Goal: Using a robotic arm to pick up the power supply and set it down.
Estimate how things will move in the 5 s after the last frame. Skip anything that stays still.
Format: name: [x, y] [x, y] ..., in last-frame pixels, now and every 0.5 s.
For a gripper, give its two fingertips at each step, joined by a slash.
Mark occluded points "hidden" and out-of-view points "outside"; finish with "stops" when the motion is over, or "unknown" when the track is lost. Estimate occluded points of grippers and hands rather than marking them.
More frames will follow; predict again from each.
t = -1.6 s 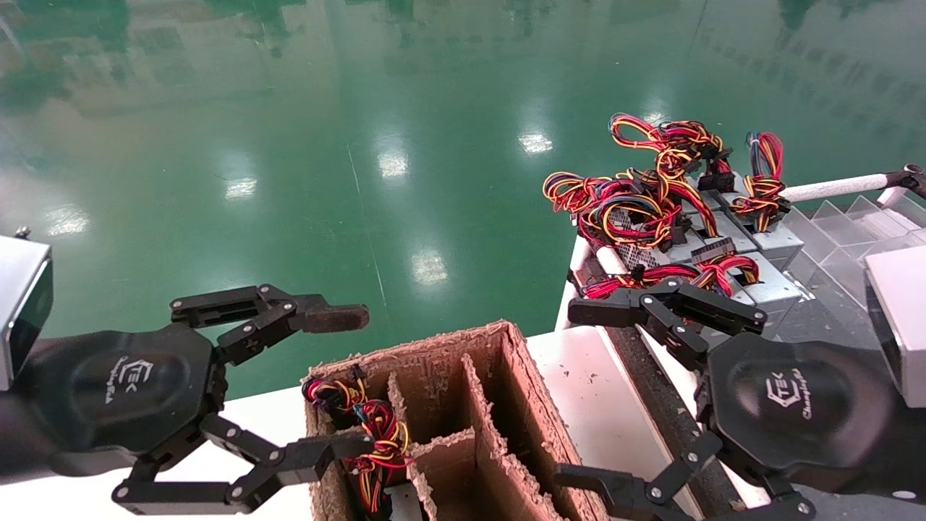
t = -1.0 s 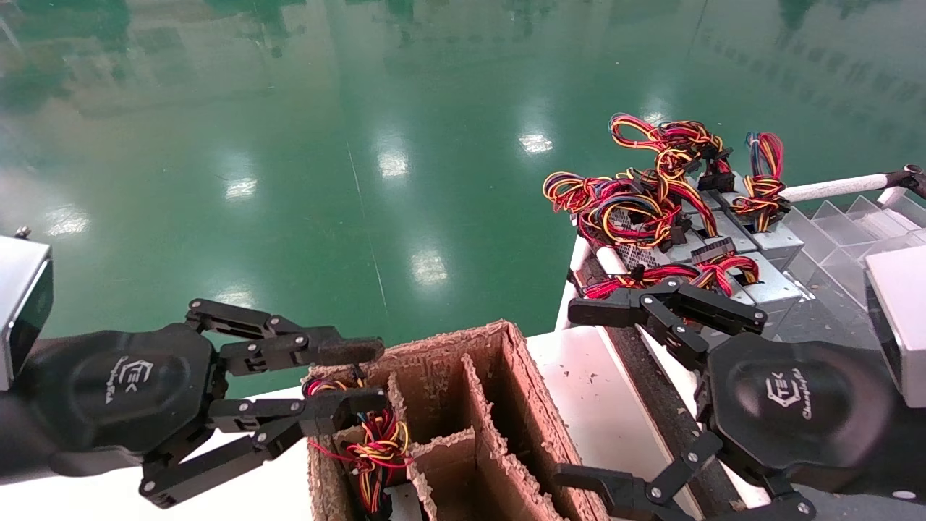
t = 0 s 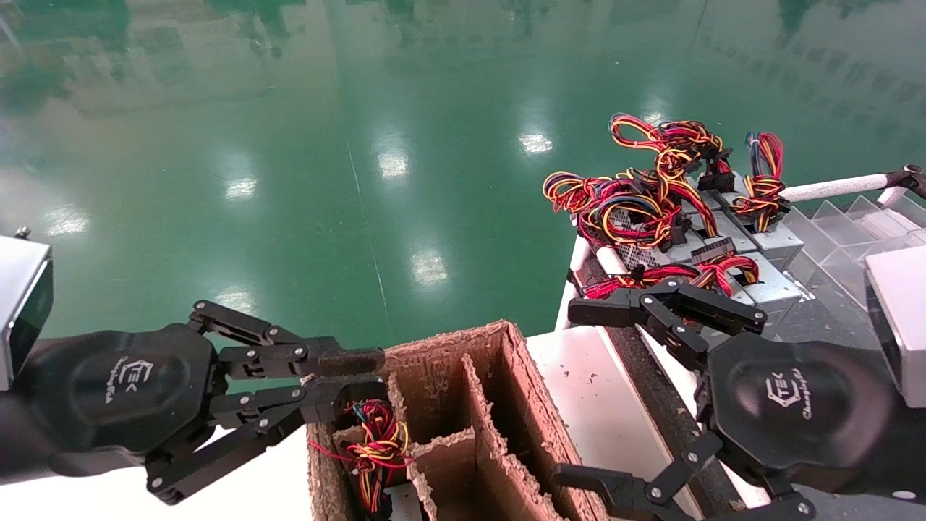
gray power supply with colored cables: [389, 482] [389, 482] [389, 482] [389, 482] [389, 482] [389, 482] [390, 481] [391, 480] [401, 442] [412, 404] [488, 301]
robot's left gripper: [385, 382]/[385, 368] [381, 405]/[381, 347] [366, 443]/[368, 320] [353, 464]/[357, 307] stops
robot's right gripper: [559, 471]/[567, 341] [559, 471]/[567, 341] [534, 450]/[551, 346] [441, 460]/[468, 383] [371, 474]/[403, 402] [352, 485]/[377, 427] [355, 473]/[368, 445] [363, 436]/[367, 427] [378, 374]/[381, 366] [428, 280]/[431, 273] [523, 144]/[527, 138]

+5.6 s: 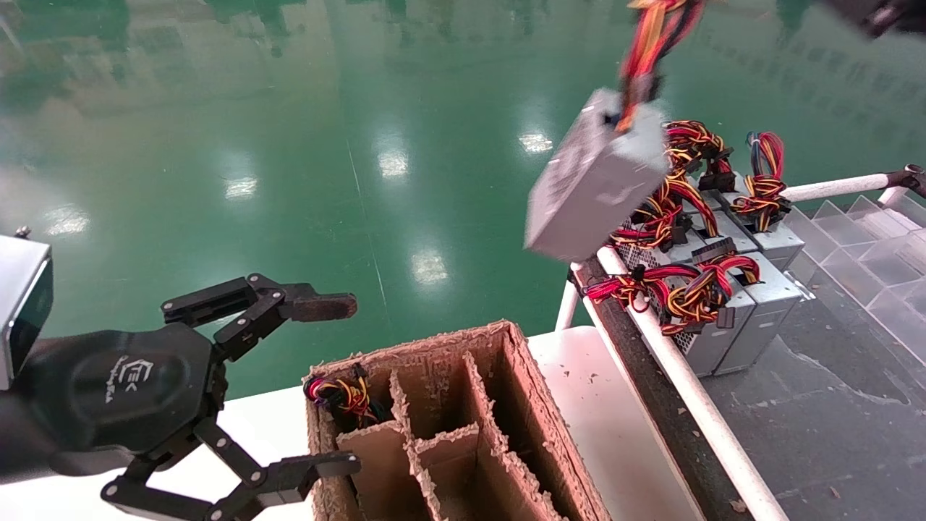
gray power supply with colored cables: [606, 151] [757, 172] [875, 223] [895, 291] [857, 309] [834, 310] [836, 300] [839, 289] [825, 281] [802, 271] [799, 273]
robot's right gripper: outside outside outside outside outside outside outside [906, 160]/[910, 158] [871, 155]/[876, 153] [825, 165]/[829, 162] [818, 169]/[823, 166]

